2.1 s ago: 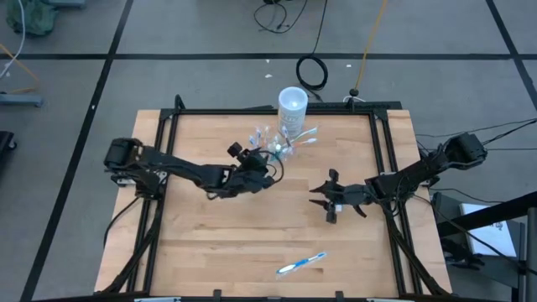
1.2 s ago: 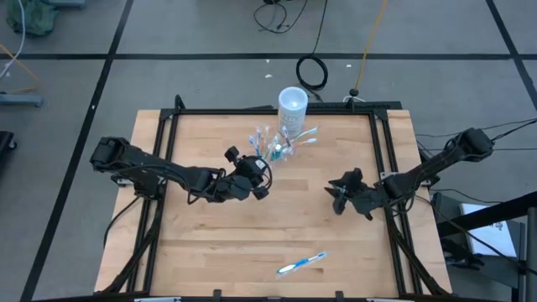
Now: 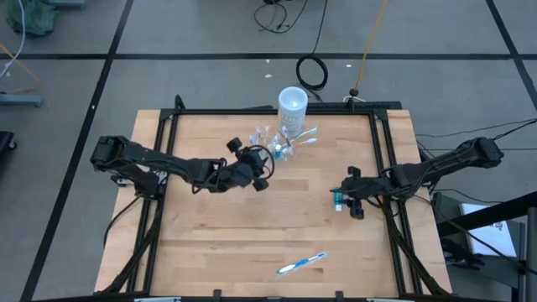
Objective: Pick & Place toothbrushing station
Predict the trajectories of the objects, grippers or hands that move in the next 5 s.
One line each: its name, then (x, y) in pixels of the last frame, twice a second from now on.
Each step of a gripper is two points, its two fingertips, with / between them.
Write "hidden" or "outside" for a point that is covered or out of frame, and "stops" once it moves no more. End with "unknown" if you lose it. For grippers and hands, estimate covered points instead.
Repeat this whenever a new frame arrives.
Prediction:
teal toothpaste tube with white cap: (338, 199) (338, 199) (338, 199) (338, 199) (338, 199) (338, 199) (330, 202) (323, 210) stops
robot's left gripper: (262, 149)/(267, 157) (261, 140)/(265, 147) (260, 132)/(265, 139) (263, 132)/(267, 140) (261, 128)/(266, 136) (262, 129)/(266, 137) (262, 130)/(266, 137) (263, 131)/(267, 139) (264, 132)/(268, 140) (263, 132)/(268, 140) (267, 137)/(272, 145)
robot's right gripper: (337, 201)/(337, 192) (339, 208)/(336, 200) (334, 205)/(332, 197) (321, 202)/(318, 194) (330, 190)/(326, 182) (344, 197)/(339, 187) (338, 201)/(332, 193) (327, 204)/(325, 193) (327, 215)/(326, 205) (324, 229)/(321, 218) (325, 228)/(319, 219)

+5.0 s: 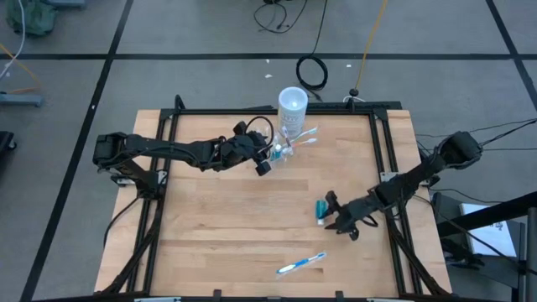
teal toothpaste tube with white cap: (321, 212) (320, 212) (313, 208) (305, 202) (296, 164) (276, 150) (271, 155) (273, 157) (277, 140) (278, 145) (275, 153)
robot's left gripper: (267, 137)/(272, 145) (267, 138)/(272, 146) (270, 143)/(274, 150) (269, 143)/(274, 151) (253, 134)/(258, 142) (248, 129)/(252, 138) (242, 135)/(246, 144) (243, 136)/(247, 145) (244, 141)/(248, 149) stops
robot's right gripper: (325, 228)/(319, 219) (321, 225)/(314, 218) (318, 222)/(312, 217) (312, 218)/(308, 215) (288, 166)/(289, 160) (272, 145)/(273, 140) (266, 154)/(267, 149) (267, 155)/(269, 150) (273, 133)/(276, 129) (271, 146)/(274, 142) (273, 147)/(276, 143)

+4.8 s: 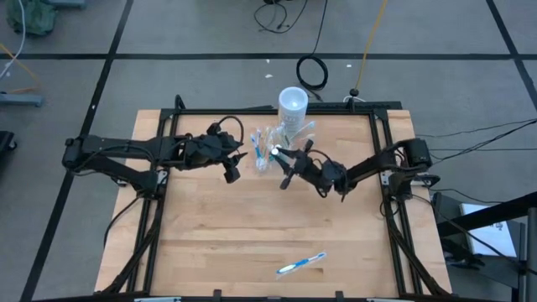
teal toothpaste tube with white cap: (278, 157) (272, 148) (272, 148) (273, 151) stops
wrapped blue and white toothbrush: (301, 263) (301, 263) (301, 263) (301, 263) (301, 263) (301, 263) (301, 263) (301, 263) (301, 264) (306, 267) (305, 220)
robot's right gripper: (274, 152)/(277, 147) (267, 142)/(270, 138) (269, 141)/(272, 138) (268, 142)/(272, 137) (265, 151)/(269, 143) (289, 190)/(290, 180) (315, 245)/(309, 235) (318, 262)/(310, 251) (317, 267)/(310, 258) (316, 266)/(314, 264) (311, 231)/(311, 231)

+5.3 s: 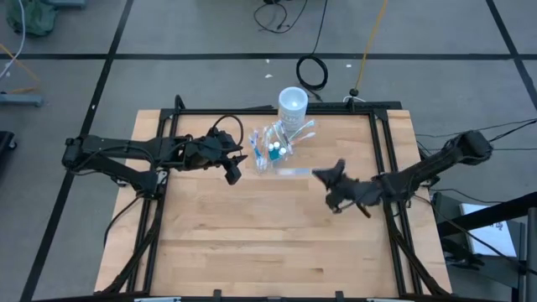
wrapped blue and white toothbrush: (301, 172) (311, 143) (303, 133) (292, 144) (288, 144) (285, 142) (285, 138) stops
robot's left gripper: (243, 148)/(247, 155) (243, 147)/(247, 155) (243, 147)/(247, 155) (243, 147)/(247, 155) (243, 147)/(247, 156) (243, 148)/(247, 156) (243, 148)/(247, 156) (243, 150)/(246, 159) (229, 158)/(230, 168) (215, 174)/(214, 184) (209, 187)/(206, 197)
robot's right gripper: (312, 174)/(312, 174) (318, 145)/(318, 145) (311, 133)/(311, 133) (301, 144)/(301, 144) (292, 145)/(291, 144) (290, 142)/(287, 140) (291, 143)/(289, 136) (298, 140)/(297, 133) (322, 167)/(323, 157) (337, 184)/(336, 174) (341, 198)/(338, 189)

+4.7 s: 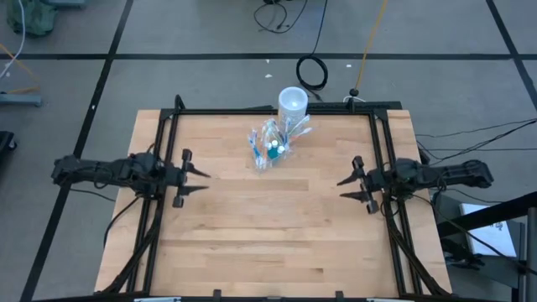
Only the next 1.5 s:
robot's left gripper: (212, 177)/(211, 186) (208, 189)/(204, 198) stops
robot's right gripper: (341, 194)/(338, 185) (344, 204)/(340, 195) stops

